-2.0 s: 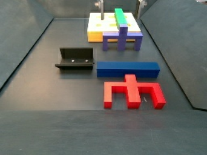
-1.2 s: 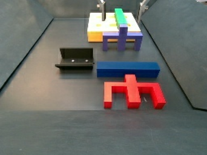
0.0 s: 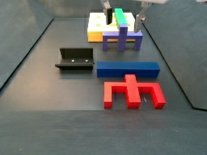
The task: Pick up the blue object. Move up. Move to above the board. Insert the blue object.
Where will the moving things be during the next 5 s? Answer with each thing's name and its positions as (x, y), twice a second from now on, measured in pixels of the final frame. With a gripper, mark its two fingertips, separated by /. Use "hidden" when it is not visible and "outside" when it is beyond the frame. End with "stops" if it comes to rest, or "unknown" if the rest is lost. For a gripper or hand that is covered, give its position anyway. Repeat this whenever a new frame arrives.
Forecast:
gripper: (109, 23)/(135, 30) (112, 29)/(132, 39) (113, 39)/(128, 50) (116, 47)/(127, 60) (113, 55)/(120, 70) (115, 59)/(119, 75) (116, 64)/(118, 80) (116, 65)/(117, 81) (116, 65)/(116, 81) (115, 62)/(115, 78) (115, 66)/(115, 73)

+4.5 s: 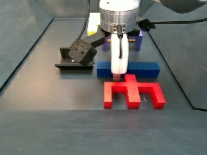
long blue bar: (128, 70) (128, 71) (128, 71) (128, 70) (130, 58) (135, 35) hidden hidden hidden hidden hidden
gripper: (115, 62)/(115, 78) (115, 66)/(115, 73) (114, 67)/(114, 74) (114, 66)/(114, 73) (115, 55)/(116, 62) (118, 23)/(119, 29) outside outside outside stops

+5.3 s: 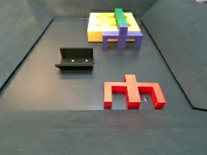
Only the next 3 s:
long blue bar: hidden hidden hidden hidden (106, 12) (106, 18) (106, 19)
gripper: outside outside outside (105, 1)/(114, 2) (100, 13)/(108, 14) (101, 19)/(109, 20) (101, 19)/(109, 20)

